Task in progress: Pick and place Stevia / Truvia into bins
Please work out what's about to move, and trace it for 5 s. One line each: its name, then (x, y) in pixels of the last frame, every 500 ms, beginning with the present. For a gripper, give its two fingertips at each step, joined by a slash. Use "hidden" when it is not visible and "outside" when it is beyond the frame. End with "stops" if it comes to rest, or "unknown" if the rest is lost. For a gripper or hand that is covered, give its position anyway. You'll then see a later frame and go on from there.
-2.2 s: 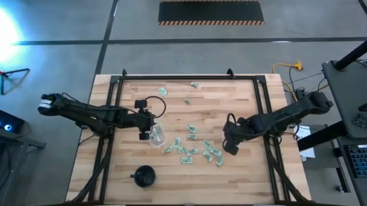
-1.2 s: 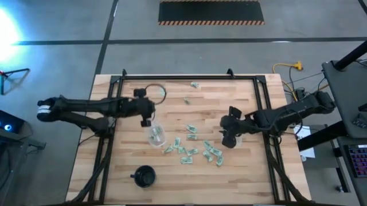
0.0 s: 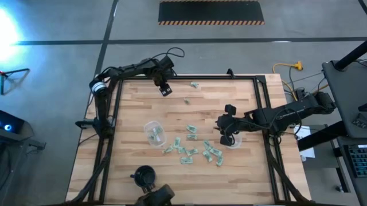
green sweetener packet: hidden (162, 91) (162, 91) (162, 91) (163, 91) (164, 92) (166, 94) (168, 96) (170, 98) (171, 102) (171, 102)
robot's left gripper: (163, 86)/(165, 89) (160, 85)/(164, 88) (162, 87)/(166, 90) (160, 88)/(164, 89) (160, 90)/(165, 91) (162, 94)/(167, 95) (162, 91)/(167, 92) (163, 96)/(168, 96) (170, 103)/(174, 105) (168, 99)/(171, 102) (170, 98)/(171, 102)

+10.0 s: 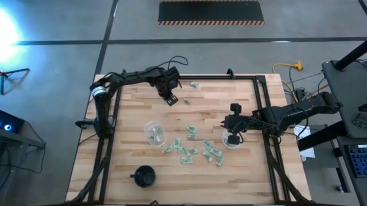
robot's left gripper: (168, 99)/(168, 99) (165, 108)/(165, 108) (154, 124)/(154, 124) (154, 126)/(154, 127) (160, 117)/(160, 123) (165, 120)/(165, 125) (171, 134)/(170, 139) (174, 140)/(173, 145) (173, 145)/(173, 150) stops
robot's right gripper: (221, 125)/(221, 123) (221, 125)/(221, 123) (219, 125)/(219, 123) (218, 125)/(218, 123) (214, 126)/(214, 124) (212, 129)/(213, 127) (212, 129)/(212, 127) (213, 129)/(213, 127) (213, 130)/(213, 128) (210, 145)/(210, 142) (209, 147)/(208, 140)

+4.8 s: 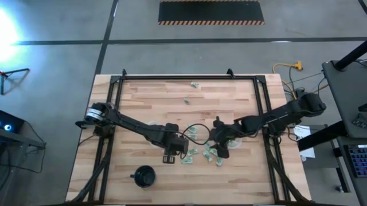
robot's left gripper: (176, 143)/(175, 149) (173, 144)/(172, 150) (171, 146)/(171, 152) (171, 146)/(170, 151) (172, 144)/(172, 150) (171, 146)/(170, 151) (171, 147)/(170, 151) (171, 148)/(171, 148) (176, 147)/(176, 147) (169, 135)/(169, 135) (159, 130)/(159, 131)
robot's right gripper: (210, 147)/(209, 141) (209, 145)/(208, 137) (212, 141)/(212, 133) (214, 138)/(214, 130) stops

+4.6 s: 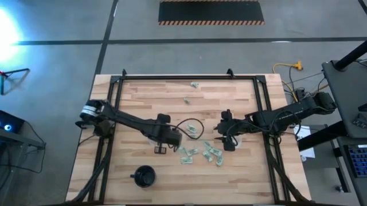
robot's left gripper: (166, 133)/(166, 133) (159, 130)/(159, 131) (159, 126)/(159, 132) (157, 124)/(158, 131) stops
robot's right gripper: (215, 138)/(214, 130) (214, 138)/(213, 130) (209, 141)/(209, 133) (208, 146)/(207, 139) (208, 144)/(208, 137) (207, 144)/(208, 138) (207, 142)/(207, 141) (207, 141)/(207, 141) (208, 147)/(208, 143) stops

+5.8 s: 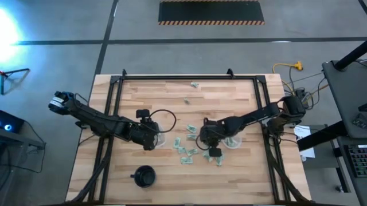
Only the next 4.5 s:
robot's left gripper: (157, 123)/(158, 130) (158, 123)/(159, 130) (159, 124)/(160, 130) (162, 124)/(163, 131) (162, 124)/(163, 131) (165, 123)/(166, 130) (177, 110)/(176, 116) (182, 100)/(180, 105) (185, 95)/(184, 100) (187, 97)/(186, 103)
robot's right gripper: (206, 143)/(206, 143) (214, 134)/(214, 134) (230, 127)/(230, 127) (230, 131)/(230, 131) (230, 137)/(231, 133) (221, 137)/(221, 132) (212, 136)/(212, 131) (215, 136)/(215, 132) (216, 135)/(215, 131) (218, 133)/(218, 131)

